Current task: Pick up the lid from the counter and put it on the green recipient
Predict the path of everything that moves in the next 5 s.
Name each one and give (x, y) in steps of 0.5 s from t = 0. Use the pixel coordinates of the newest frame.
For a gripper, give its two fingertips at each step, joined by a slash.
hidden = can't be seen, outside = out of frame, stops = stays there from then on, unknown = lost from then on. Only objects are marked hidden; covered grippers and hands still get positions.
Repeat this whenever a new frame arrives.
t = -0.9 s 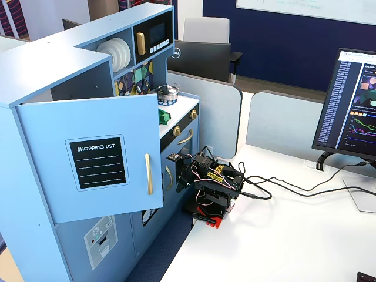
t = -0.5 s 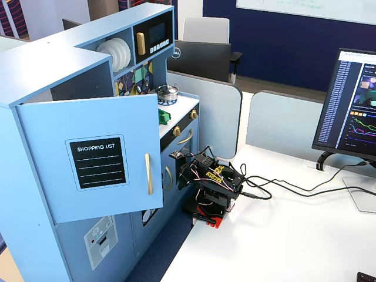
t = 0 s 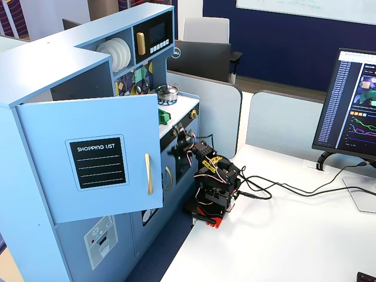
green plastic lid: (157, 116) (157, 116) (157, 116) (157, 116) (157, 116) (155, 107) (149, 101) (135, 99) hidden hidden hidden
black robot gripper: (169, 152)/(167, 153) (165, 135)/(163, 137) (161, 119)/(159, 120) (164, 114)/(157, 120) (162, 116)/(157, 119) (160, 107)/(156, 110) (156, 102)/(153, 104) (147, 101)/(143, 104) (139, 106)/(136, 109) (134, 113)/(131, 115) (134, 114)/(131, 117)

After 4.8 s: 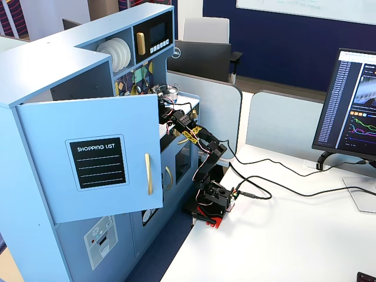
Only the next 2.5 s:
black robot gripper: (132, 114)/(129, 117) (137, 113)/(133, 117) (142, 113)/(137, 116) (152, 130)/(148, 134) (171, 175)/(170, 177) (182, 189)/(180, 191)

